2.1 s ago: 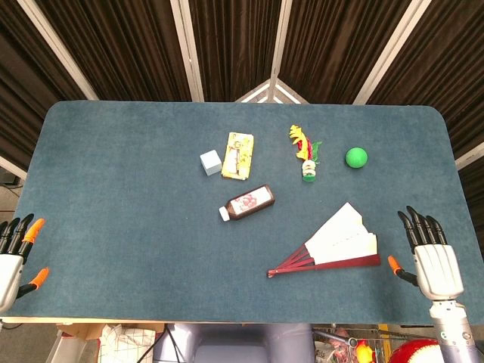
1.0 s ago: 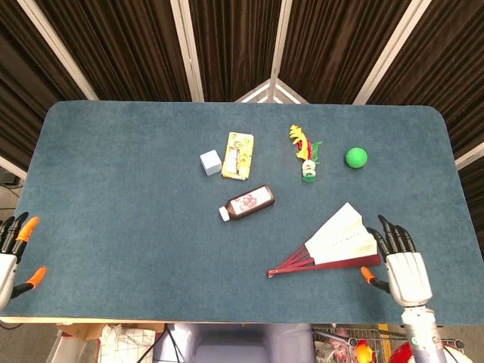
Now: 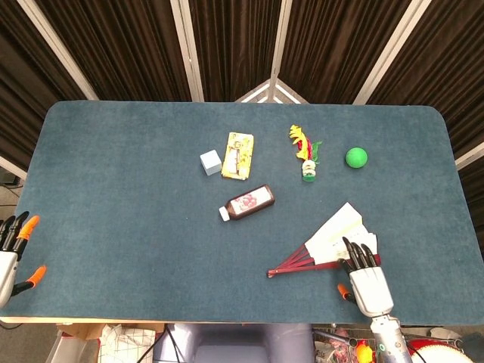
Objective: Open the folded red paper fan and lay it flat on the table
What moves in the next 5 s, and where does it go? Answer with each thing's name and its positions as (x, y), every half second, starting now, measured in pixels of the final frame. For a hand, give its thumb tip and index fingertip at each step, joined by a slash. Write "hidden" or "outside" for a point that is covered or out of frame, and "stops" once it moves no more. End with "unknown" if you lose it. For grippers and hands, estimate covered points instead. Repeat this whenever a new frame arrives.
red and white paper fan: (336, 244) (336, 244) (336, 244) (336, 244) (336, 244) (337, 246) (341, 243) (334, 236) (322, 225) (304, 209) (260, 206)
left robot hand: (45, 267)/(38, 217) (42, 265)/(35, 216) (44, 267)/(38, 216) (46, 266)/(40, 216) (47, 266)/(41, 217) (48, 268)/(43, 218) (48, 268)/(44, 219) (50, 269)/(45, 219) (48, 268)/(44, 219) (52, 268)/(49, 218) (66, 262)/(64, 213)
right robot hand: (339, 284)/(339, 260) (340, 276)/(341, 252) (337, 272)/(339, 251) (334, 268)/(337, 247) (334, 267)/(336, 247) (337, 269)/(336, 247) (340, 264)/(340, 240) (332, 248)/(334, 227) (326, 232)/(324, 210) (304, 218)/(298, 195) (265, 214)/(257, 190)

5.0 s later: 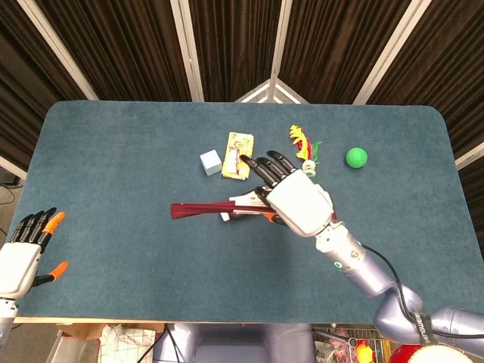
red and white paper fan: (260, 206) (218, 227) (186, 240) (175, 247) (175, 248) (179, 247) (184, 233) (200, 210) (204, 191) (209, 180) (206, 177)
left robot hand: (66, 262)/(64, 213) (85, 255)/(79, 203) (106, 251)/(101, 198) (136, 250)/(135, 199) (163, 257)/(168, 217) (174, 243)/(177, 225) (165, 236)/(172, 222) (141, 219)/(147, 209) (131, 209)/(134, 201) stops
right robot hand: (265, 214)/(257, 190) (225, 232)/(213, 208) (195, 247)/(183, 222) (185, 254)/(171, 229) (186, 255)/(171, 230) (191, 252)/(176, 229) (208, 243)/(195, 218) (240, 221)/(231, 192) (266, 205)/(259, 178) (279, 196)/(273, 170) (287, 195)/(282, 170)

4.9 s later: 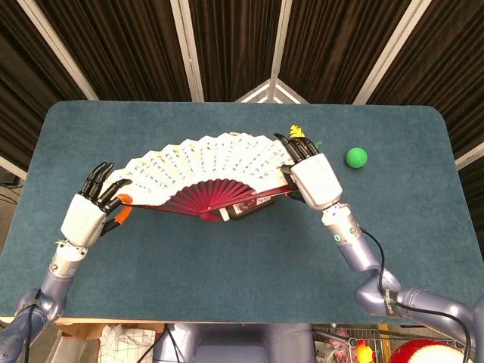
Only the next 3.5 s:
red and white paper fan: (206, 175) (205, 185) (206, 190) (195, 182) (199, 191) (216, 196) stops
left robot hand: (129, 206)/(132, 201) (132, 209)/(135, 204) (136, 210)/(138, 204) (140, 212)/(141, 205) (137, 217)/(147, 191) (104, 237)/(107, 191) (31, 259)/(17, 205) (18, 266)/(2, 213)
right robot hand: (287, 194)/(282, 168) (287, 201)/(281, 176) (285, 208)/(264, 162) (315, 180)/(304, 154) (339, 184)/(320, 136) (338, 179)/(321, 132) (342, 210)/(342, 158) (379, 256)/(386, 209)

